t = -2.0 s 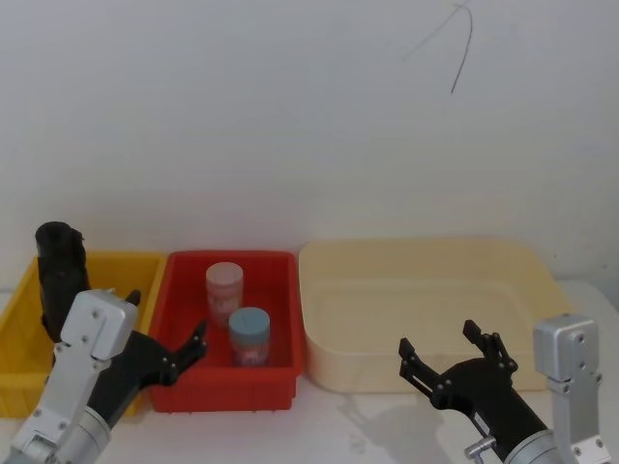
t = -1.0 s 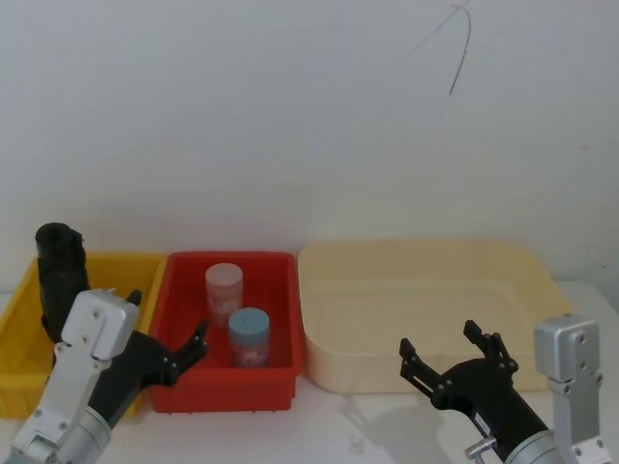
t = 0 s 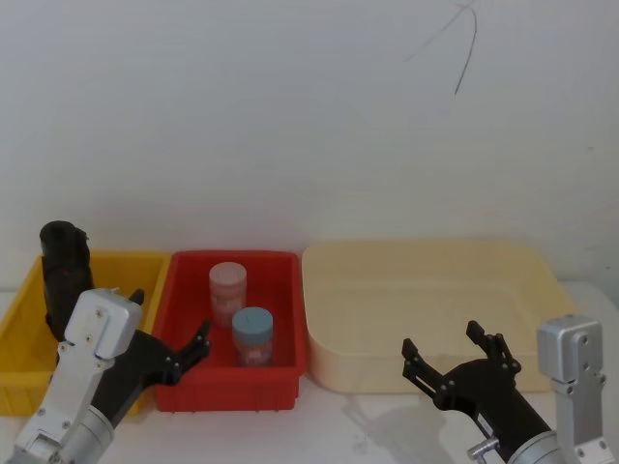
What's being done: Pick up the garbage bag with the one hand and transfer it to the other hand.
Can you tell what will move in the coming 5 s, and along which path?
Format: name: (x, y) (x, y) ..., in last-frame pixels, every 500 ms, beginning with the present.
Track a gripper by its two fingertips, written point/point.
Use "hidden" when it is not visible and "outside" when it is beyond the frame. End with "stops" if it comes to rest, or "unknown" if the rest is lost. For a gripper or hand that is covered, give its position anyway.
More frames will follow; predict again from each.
black garbage bag roll: (76, 327) (76, 327) (76, 327) (76, 327) (76, 327) (76, 327) (76, 327) (76, 327) (76, 327) (79, 325) (84, 297)
robot's left gripper: (147, 280)/(209, 311) (145, 281)/(208, 312) (110, 300)/(175, 328) (55, 309)/(124, 330) (10, 298)/(81, 313) (17, 294)/(84, 308) (38, 294)/(101, 308) (59, 286)/(119, 302) (69, 279)/(121, 296) (81, 280)/(113, 291) (87, 251)/(115, 262)

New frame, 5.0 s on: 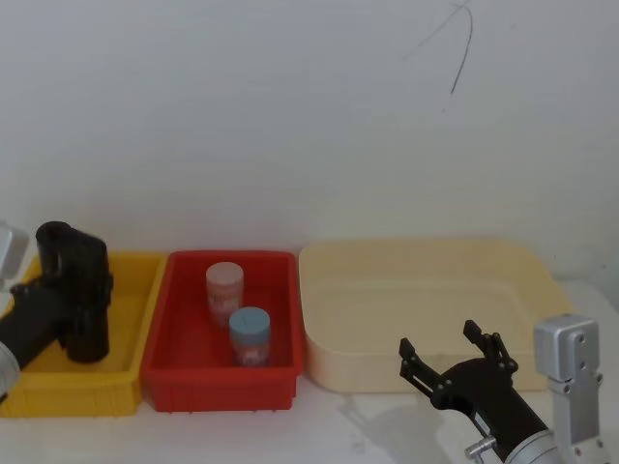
black garbage bag roll: (84, 297) (89, 214) (153, 204) (233, 223) (295, 245) (326, 262) (339, 267) (345, 268) (345, 270) (346, 270) (356, 269)
robot's left gripper: (87, 251)/(115, 262) (91, 169)/(121, 182) (158, 157)/(185, 169) (242, 178)/(266, 191) (311, 200)/(332, 216) (341, 221)/(360, 239) (353, 222)/(371, 241) (359, 225)/(376, 245) (359, 227)/(376, 247) (360, 227)/(376, 247) (353, 220)/(384, 257)
robot's right gripper: (407, 326)/(469, 307) (407, 326)/(469, 307) (399, 324)/(460, 304) (360, 323)/(415, 299) (327, 310)/(380, 281) (314, 293)/(367, 256) (299, 297)/(352, 258) (293, 292)/(345, 263) (304, 272)/(339, 263) (308, 267)/(334, 264) (315, 261)/(342, 257)

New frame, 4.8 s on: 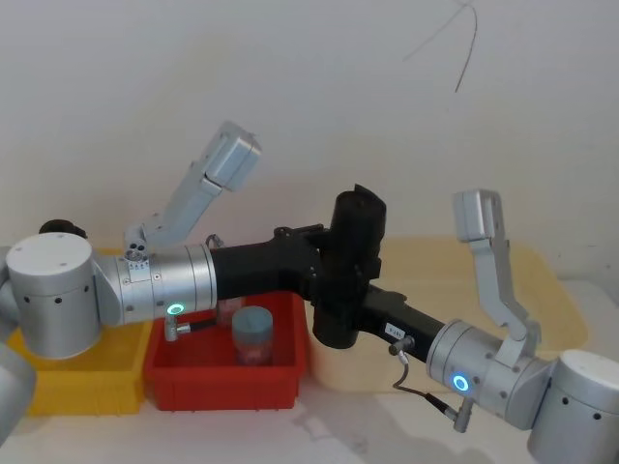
black garbage bag roll: (348, 268) (369, 271) (390, 264) (389, 290) (390, 326) (383, 320) stops
robot's left gripper: (357, 223)/(381, 253) (340, 213)/(376, 254) (295, 190)/(337, 229) (223, 170)/(273, 205) (184, 165)/(237, 198) (172, 164)/(227, 196) (169, 164)/(224, 197) (144, 192)/(199, 222) (125, 211)/(180, 239) (119, 216)/(175, 244) (118, 218)/(174, 246)
robot's right gripper: (309, 264)/(335, 261) (333, 251)/(360, 249) (358, 237)/(386, 237) (377, 223)/(410, 226) (374, 219)/(427, 225) (371, 217)/(425, 221) (329, 218)/(386, 210) (267, 235)/(327, 215) (243, 249)/(304, 227) (244, 268)/(304, 246) (233, 290)/(291, 266)

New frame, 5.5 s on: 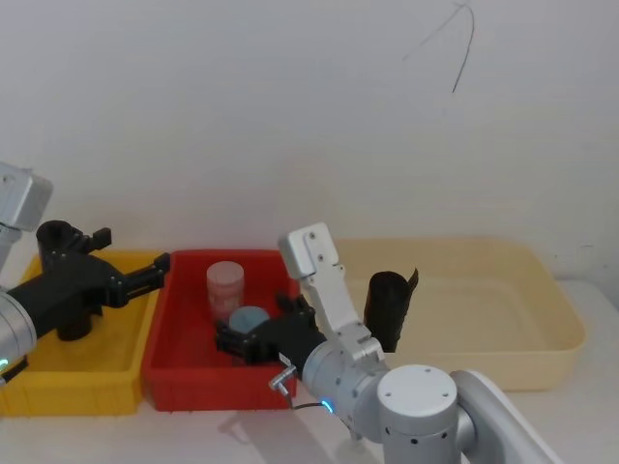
small jar with blue lid: (251, 338) (251, 338) (251, 338) (251, 338) (253, 338) (257, 337) (256, 334) (255, 322) (277, 288) (331, 250) (388, 229)
robot's right gripper: (219, 306)/(276, 280) (209, 318)/(265, 288) (207, 311)/(262, 280) (220, 313)/(274, 281) (229, 316)/(281, 285) (236, 321)/(287, 290) (239, 317)/(274, 297) (232, 307)/(267, 289) (253, 263)/(290, 249) (325, 216)/(364, 209) (375, 202)/(414, 198)

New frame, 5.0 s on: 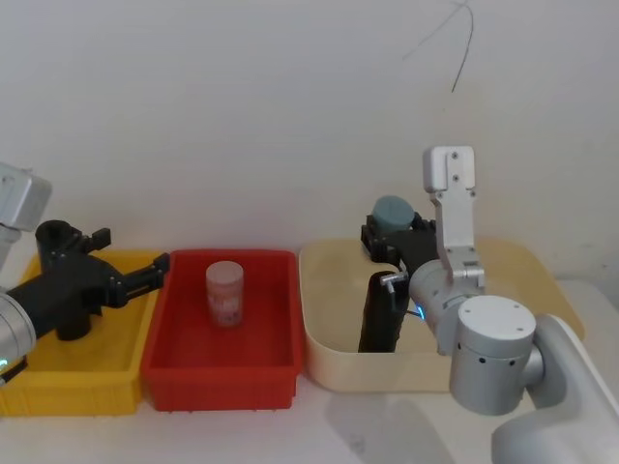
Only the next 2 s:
small jar with blue lid: (388, 229) (373, 287) (345, 296) stops
robot's right gripper: (375, 202)/(414, 198) (384, 207)/(436, 204) (372, 185)/(432, 182) (337, 199)/(399, 191) (300, 237)/(362, 224)

